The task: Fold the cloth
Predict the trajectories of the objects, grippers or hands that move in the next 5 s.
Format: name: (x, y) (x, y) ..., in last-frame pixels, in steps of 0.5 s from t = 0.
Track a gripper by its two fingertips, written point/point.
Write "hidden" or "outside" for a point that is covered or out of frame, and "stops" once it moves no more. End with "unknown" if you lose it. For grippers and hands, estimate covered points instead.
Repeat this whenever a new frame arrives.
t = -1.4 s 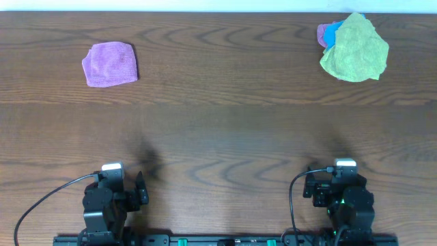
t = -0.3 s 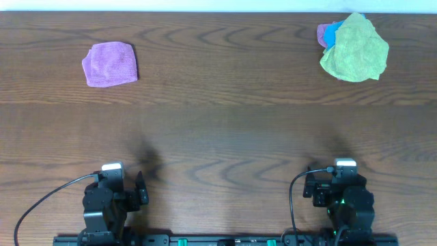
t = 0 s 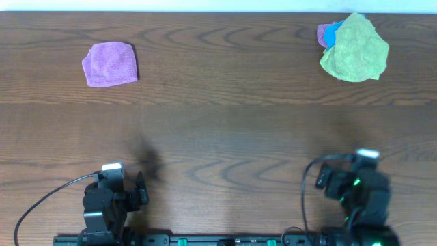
light green cloth: (355, 51) (355, 51) (355, 51) (355, 51) (355, 51) (355, 51) (365, 48) (335, 90) (280, 119) (237, 96) (218, 89)
robot's right gripper: (326, 161)/(364, 169) (373, 84)/(416, 100) (362, 60)/(397, 71) (358, 31)/(387, 41) (349, 39)/(374, 50) (355, 45)/(357, 46) (365, 40)/(365, 40) (334, 79)/(334, 79) (276, 110)/(276, 110) (210, 90)/(236, 82) (221, 85)/(252, 75)

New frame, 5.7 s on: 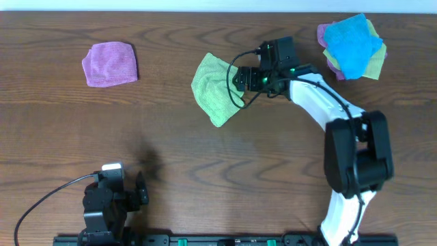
light green cloth: (218, 89) (218, 89) (222, 84) (232, 71) (234, 71) (234, 71) (234, 71) (234, 71) (233, 72) (214, 87) (203, 97)
robot's right gripper: (233, 81)/(259, 84) (231, 76)/(253, 81) (242, 66)/(242, 66) (249, 25)/(253, 25) (237, 50)/(267, 46) (194, 101)/(217, 87) (196, 106)/(216, 95) (198, 100)/(214, 91) (206, 101)/(206, 101) (155, 113)/(155, 113) (151, 122)/(172, 108)

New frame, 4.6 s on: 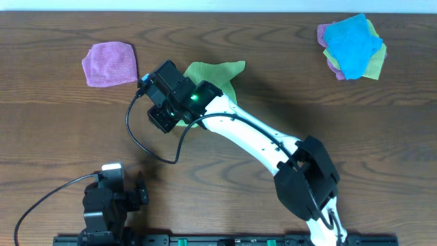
light green cloth: (206, 93) (202, 99) stops
robot's left gripper: (107, 178)/(140, 174) (107, 177)/(140, 174) (128, 169)/(159, 169) (145, 152)/(170, 141) (161, 157)/(181, 138) (153, 147)/(177, 133) (151, 144)/(178, 132) (161, 136)/(168, 132) (163, 134)/(164, 133) (151, 143)/(165, 136) (150, 133)/(162, 126)
robot's right gripper: (149, 122)/(160, 112) (169, 110)/(190, 98) (230, 98)/(252, 91) (248, 125)/(267, 122) (245, 129)/(264, 128) (242, 125)/(261, 124) (241, 127)/(259, 128) (240, 128)/(258, 129) (238, 132)/(259, 134) (233, 136)/(254, 137) (233, 136)/(253, 137)

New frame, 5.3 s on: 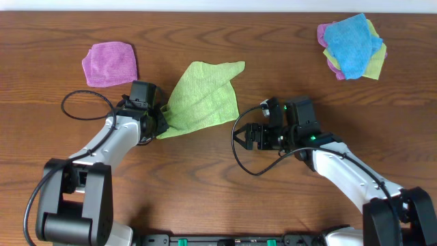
light green cloth: (200, 101) (200, 101) (200, 101) (200, 101) (199, 101) (206, 100) (214, 98) (218, 83) (240, 64) (263, 58) (263, 58)
robot's left gripper: (151, 130)/(159, 126) (157, 131)/(158, 131) (160, 135)/(160, 134) (161, 135)/(161, 135) (162, 135)/(163, 135) (159, 129)/(159, 128) (169, 114)/(170, 113) (160, 57)/(160, 56) (158, 38)/(158, 38) (172, 54)/(173, 54) (216, 67)/(233, 54)
robot's right gripper: (233, 136)/(253, 137) (233, 134)/(254, 135) (229, 123)/(249, 124) (222, 112)/(240, 112) (229, 119)/(229, 119) (248, 131)/(248, 131) (264, 119)/(264, 119) (269, 68)/(269, 68) (280, 25)/(280, 25) (275, 28)/(275, 28) (275, 29)/(275, 29)

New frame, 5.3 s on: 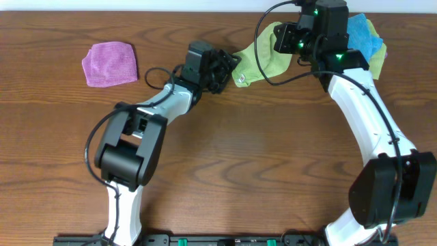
light green cloth: (263, 58) (263, 58) (263, 58) (262, 58) (262, 58) (260, 58) (258, 56) (257, 56) (257, 56) (255, 57) (251, 59)
robot's left gripper: (231, 75)/(241, 58) (247, 80)/(255, 63) (247, 79)/(254, 62) (249, 77)/(255, 61) (249, 82)/(255, 66) (250, 80)/(255, 64) (256, 71)/(258, 65) (252, 63)/(252, 62) (253, 71)/(258, 60) (251, 70)/(254, 63) (252, 69)/(252, 68)
robot's right gripper: (275, 29)/(275, 29) (274, 29)/(274, 29) (274, 29)/(274, 29) (273, 29)/(273, 29) (273, 29)/(273, 29) (270, 29)/(270, 29) (269, 32)/(269, 32) (269, 35)/(269, 35) (267, 36)/(267, 36) (262, 40)/(262, 40) (255, 47)/(255, 47)

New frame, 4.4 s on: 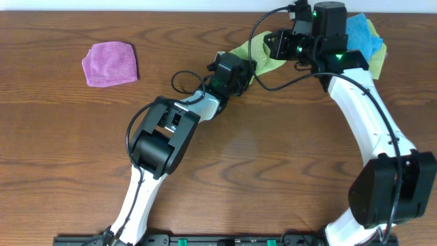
light green cloth: (256, 57) (251, 59) (250, 60) (239, 56) (228, 51) (223, 42) (224, 40) (232, 55) (230, 81) (225, 95) (225, 107)
robot's left gripper: (251, 71)/(255, 63) (251, 70)/(253, 66) (251, 62)/(251, 61) (225, 55)/(226, 55) (203, 25)/(204, 25) (192, 15)/(192, 14) (197, 13)/(197, 13) (202, 42)/(202, 41) (192, 84)/(192, 84) (188, 110)/(188, 110) (190, 135)/(190, 135)
robot's right gripper: (265, 38)/(265, 38) (255, 46)/(255, 46) (255, 49)/(255, 49) (260, 51)/(260, 51) (265, 25)/(265, 25) (264, 18)/(264, 18) (264, 25)/(264, 25) (271, 47)/(271, 47) (265, 74)/(265, 74) (271, 94)/(271, 94) (274, 122)/(274, 122)

